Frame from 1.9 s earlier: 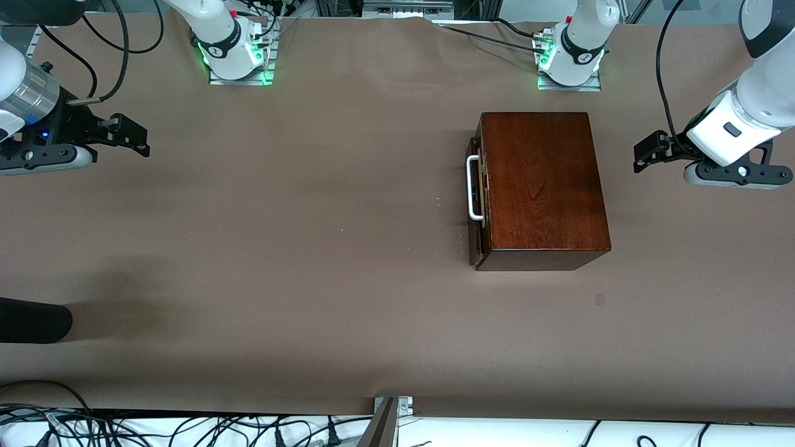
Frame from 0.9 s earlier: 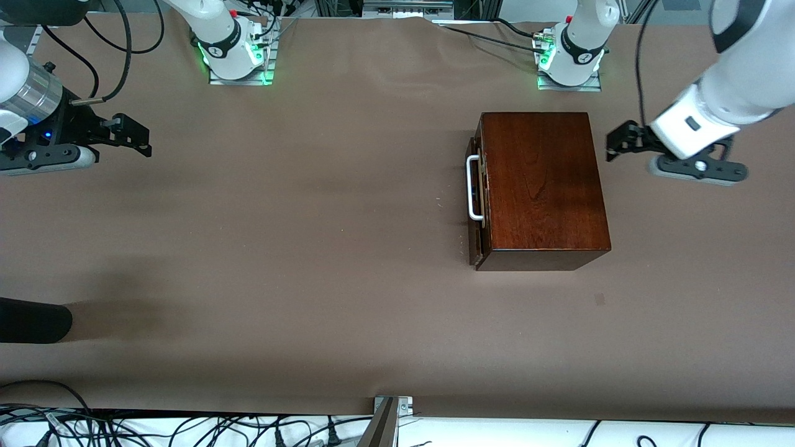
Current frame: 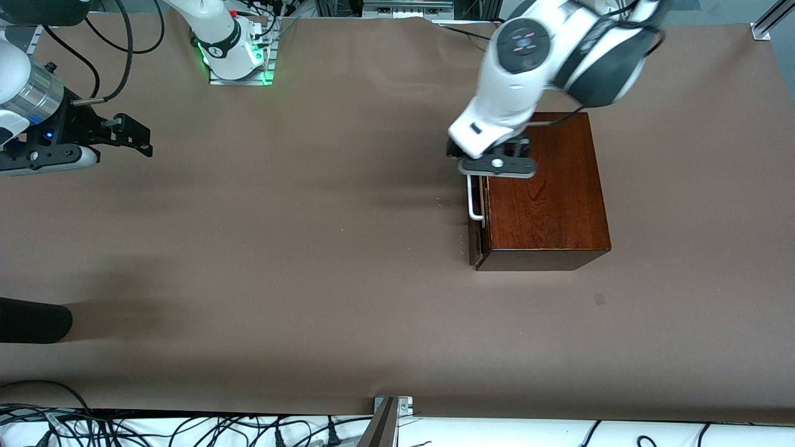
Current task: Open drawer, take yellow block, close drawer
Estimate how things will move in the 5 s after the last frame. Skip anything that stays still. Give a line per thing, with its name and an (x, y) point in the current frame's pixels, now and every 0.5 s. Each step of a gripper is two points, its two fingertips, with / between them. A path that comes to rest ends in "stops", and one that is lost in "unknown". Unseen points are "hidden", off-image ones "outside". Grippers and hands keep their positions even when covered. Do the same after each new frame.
wooden drawer with white handle: (529, 189) (529, 189) (529, 189) (528, 189) (516, 189) (495, 189) stops
yellow block: hidden hidden hidden hidden (487, 166) (469, 166) stops
robot's left gripper: (462, 158)/(503, 160) (442, 168)/(479, 169) (443, 175)/(478, 175) (435, 179)/(470, 179) (425, 179)/(459, 178) (398, 177)/(433, 176) (406, 169)/(441, 165) (442, 158)/(484, 158) (545, 169)/(593, 173) (629, 167)/(676, 180) (659, 172)/(708, 184)
robot's right gripper: (100, 158)/(148, 153) (101, 158)/(149, 153) (104, 156)/(151, 150) (104, 155)/(151, 150) (104, 155)/(151, 150) (104, 155)/(151, 150) (104, 156)/(152, 150) (110, 155)/(158, 149) (192, 148)/(237, 131) (338, 141)/(368, 112) (436, 155)/(451, 125)

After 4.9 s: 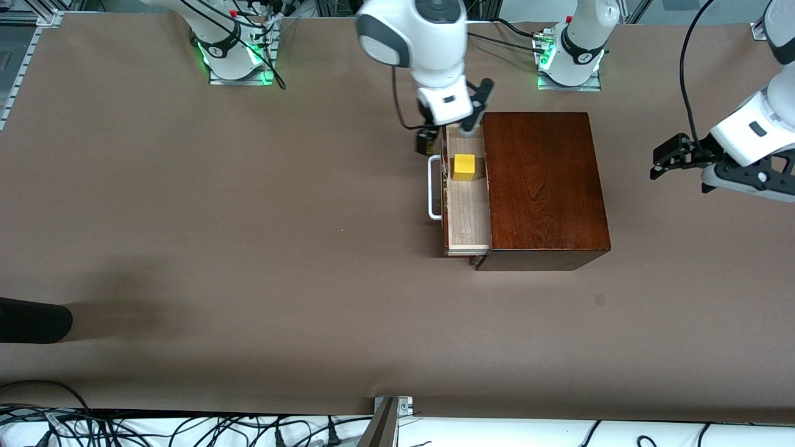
yellow block: (463, 166) (463, 166) (463, 166) (463, 166) (463, 168) (462, 160) (398, 167) (295, 186) (218, 201) (221, 203) (224, 206)
robot's left gripper: (657, 174)/(705, 186) (671, 170)/(720, 179) (671, 170)/(720, 179) (671, 170)/(720, 179) (670, 169)/(719, 178) (666, 169)/(716, 178) (666, 169)/(716, 178) (665, 168)/(715, 178) (664, 168)/(714, 178) (653, 164)/(702, 177) (575, 152)/(609, 186)
robot's right gripper: (427, 155)/(444, 124) (452, 163)/(461, 133) (458, 171)/(465, 143) (459, 178)/(465, 151) (460, 179)/(462, 163) (459, 170)/(465, 152) (379, 176)/(397, 159) (247, 196)/(275, 182) (195, 199)/(220, 192) (205, 203)/(227, 200) (210, 204)/(230, 203)

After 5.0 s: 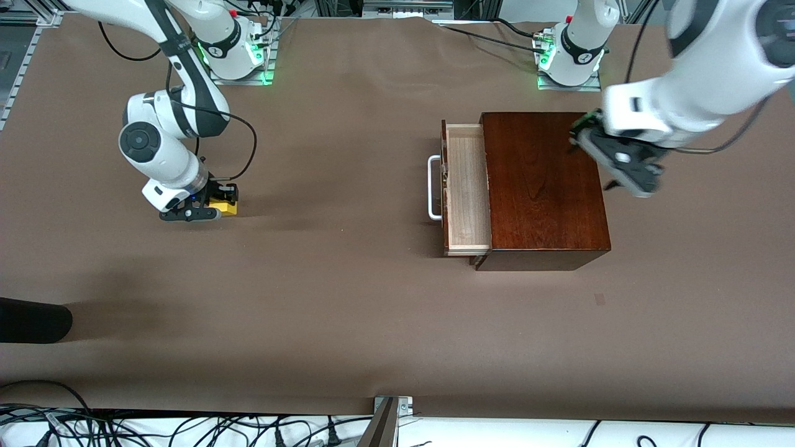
wooden drawer with white handle: (489, 189) (489, 189) (489, 189) (490, 189) (500, 189) (518, 189) (529, 189) stops
robot's left gripper: (574, 152)/(608, 186) (467, 115)/(483, 155) (407, 144)/(414, 179) (423, 154)/(424, 188) (453, 163)/(452, 197) (472, 164)/(473, 198) (480, 166)/(482, 201) (482, 168)/(487, 203) (504, 165)/(525, 203) (626, 184)/(675, 206) (627, 177)/(674, 184)
robot's right gripper: (210, 204)/(231, 203) (218, 209)/(237, 209) (192, 219)/(226, 218) (134, 212)/(179, 210) (106, 181)/(155, 178) (88, 170)/(139, 166) (84, 169)/(135, 165) stops

